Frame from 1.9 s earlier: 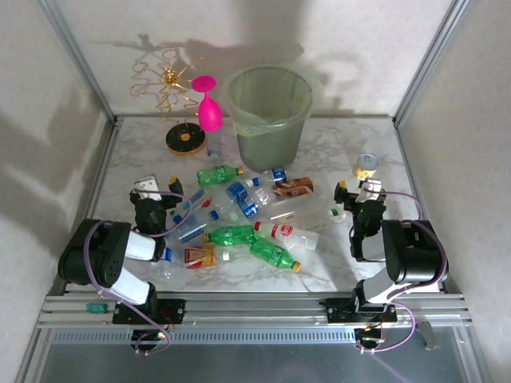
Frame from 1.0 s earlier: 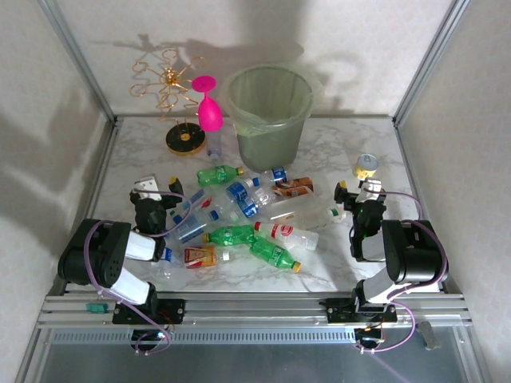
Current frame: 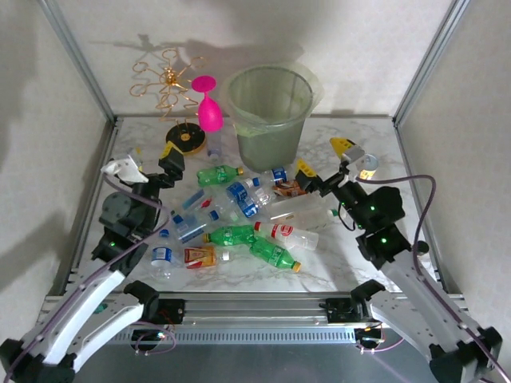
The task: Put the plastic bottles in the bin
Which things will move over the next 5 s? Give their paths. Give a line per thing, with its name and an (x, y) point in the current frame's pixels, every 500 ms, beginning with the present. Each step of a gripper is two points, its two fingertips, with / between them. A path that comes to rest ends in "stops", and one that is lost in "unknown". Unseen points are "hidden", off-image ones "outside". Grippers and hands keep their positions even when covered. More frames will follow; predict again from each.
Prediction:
green soda bottle with yellow cap: (275, 255) (275, 255) (275, 255) (275, 255) (273, 259) (272, 261) (277, 203) (284, 125) (283, 72) (267, 96) (263, 105)
robot's left gripper: (139, 148)/(170, 142) (154, 185)/(181, 173) (165, 195)/(193, 184) (166, 189)/(194, 180) (171, 190)/(198, 182) (174, 189)/(201, 181) (171, 172)/(198, 166) (173, 164)/(200, 159) (174, 163)/(200, 158) (175, 167)/(202, 163) (176, 171)/(202, 167)
robot's right gripper: (300, 159)/(330, 141) (307, 183)/(334, 183) (254, 240)/(278, 228) (259, 258)/(279, 245) (261, 263)/(277, 252) (260, 264)/(274, 253) (254, 246)/(266, 236) (272, 120)/(285, 118) (277, 67)/(290, 69) (262, 91)/(275, 93) (254, 102)/(272, 102)

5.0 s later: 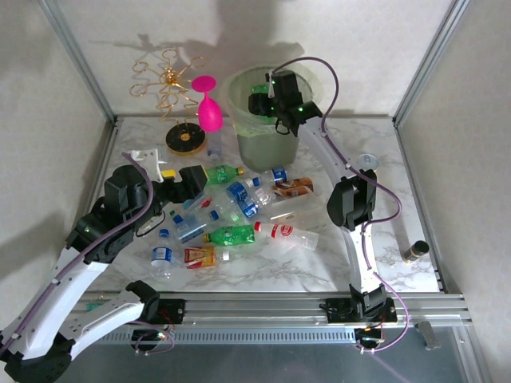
water bottle with blue label and cap: (162, 255) (162, 255) (162, 255) (162, 255) (162, 255) (162, 255) (163, 254) (163, 250) (160, 242) (165, 227) (192, 197)
robot's left gripper: (176, 171)/(202, 167) (175, 172)/(202, 168) (171, 175)/(199, 168) (165, 199)/(194, 187) (144, 248)/(169, 229) (145, 257)/(163, 238) (152, 264)/(172, 248) (161, 262)/(178, 248) (163, 255)/(177, 243) (160, 230)/(174, 217) (187, 190)/(199, 186)
robot's right gripper: (254, 102)/(272, 102) (256, 95)/(276, 95) (277, 95)/(298, 96) (270, 161)/(288, 157) (270, 180)/(288, 177) (268, 181)/(286, 177) (268, 180)/(286, 176) (267, 184)/(286, 180) (270, 183)/(288, 179) (272, 175)/(292, 171) (253, 175)/(268, 168)

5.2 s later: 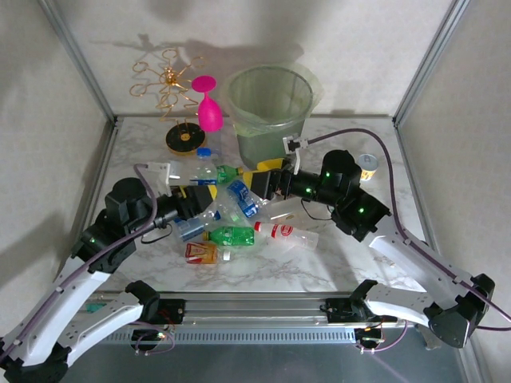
water bottle with blue label and cap: (204, 185) (223, 193) (228, 195) (234, 183) (247, 153) (259, 123) (267, 105) hidden hidden hidden hidden
robot's left gripper: (205, 187)/(215, 187) (227, 196)/(235, 201) (231, 197)/(240, 204) (227, 188)/(239, 199) (170, 161)/(194, 164) (182, 175)/(210, 174) (188, 188)/(217, 186) (185, 189)/(213, 185) (163, 193)/(190, 177) (149, 210)/(161, 182) (155, 222)/(163, 195)
robot's right gripper: (245, 176)/(257, 167) (228, 178)/(235, 171) (221, 186)/(223, 180) (225, 179)/(229, 174) (276, 93)/(284, 96) (280, 65)/(291, 70) (257, 100)/(273, 103) (266, 85)/(285, 89) (282, 108)/(301, 108) (300, 129)/(321, 129) (305, 141)/(327, 139)

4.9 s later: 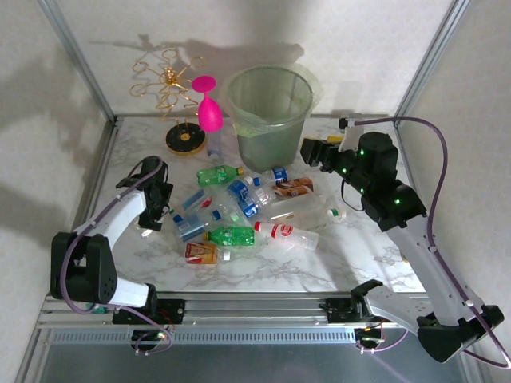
clear square bottle with white cap: (154, 218) (153, 214) (150, 204) (150, 205) (150, 206) (148, 205) (148, 200) (146, 186) (159, 171) (190, 156) (252, 149)
robot's left gripper: (156, 223)/(164, 195) (153, 219)/(159, 192) (151, 207)/(157, 180) (158, 215)/(164, 188) (149, 214)/(153, 187) (146, 213)/(148, 187) (143, 208)/(146, 192) (137, 189)/(140, 173) (143, 168)/(148, 152) (181, 151)/(184, 142) (254, 145)/(257, 141)
robot's right gripper: (305, 140)/(327, 139) (305, 141)/(327, 140) (304, 142)/(327, 140) (303, 145)/(325, 144) (303, 146)/(326, 145) (302, 147)/(325, 146) (301, 147)/(324, 146) (303, 150)/(326, 149) (301, 173)/(320, 169) (270, 174)/(276, 170) (259, 170)/(258, 164)

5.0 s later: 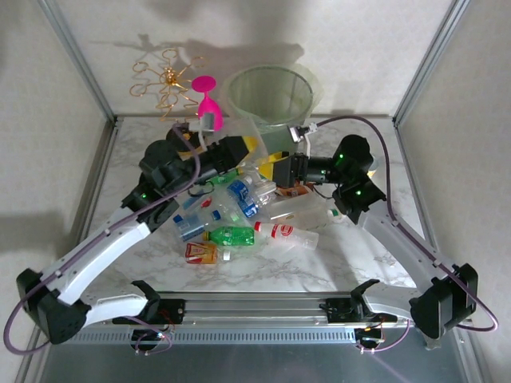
clear square bottle with white cap: (252, 149) (270, 134) (275, 105) (273, 92) (268, 89) hidden hidden hidden hidden hidden hidden
robot's left gripper: (253, 145)/(256, 141) (274, 129)/(278, 127) (202, 126)/(224, 122) (196, 169)/(226, 169) (188, 169)/(218, 168) (186, 169)/(217, 168) (190, 171)/(221, 170) (195, 159)/(225, 159) (183, 160)/(211, 152) (195, 156)/(214, 150) (204, 149)/(218, 146)
robot's right gripper: (259, 170)/(258, 164) (258, 166)/(258, 164) (258, 135)/(263, 133) (263, 108)/(274, 108) (262, 104)/(273, 103) (261, 109)/(277, 107) (263, 101)/(281, 99) (300, 119)/(319, 119) (299, 162)/(317, 163) (292, 168)/(307, 168) (294, 165)/(310, 164)

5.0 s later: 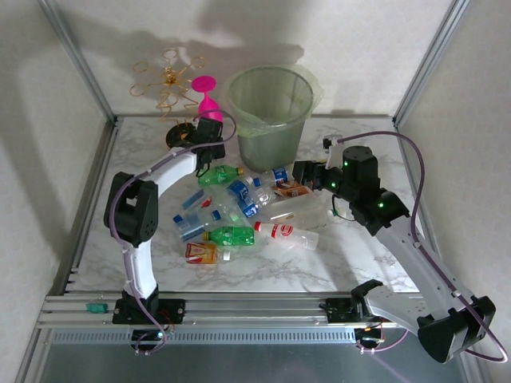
slim clear plastic bottle: (214, 144) (214, 144) (214, 144) (214, 144) (214, 144) (214, 144) (215, 142) (216, 144) (217, 147) (218, 153) (220, 155)
pink wine glass: (208, 105) (206, 97) (207, 93) (207, 93) (208, 93) (207, 96) (200, 87) (204, 96) (205, 98) stops
robot's left gripper: (204, 149)/(218, 147) (207, 141)/(225, 140) (202, 147)/(220, 145) (202, 148)/(222, 146) (206, 147)/(220, 147) (206, 152)/(219, 151) (209, 145)/(221, 144) (211, 153)/(224, 152) (214, 156)/(227, 154) (217, 164)/(229, 162) (222, 162)/(233, 157)

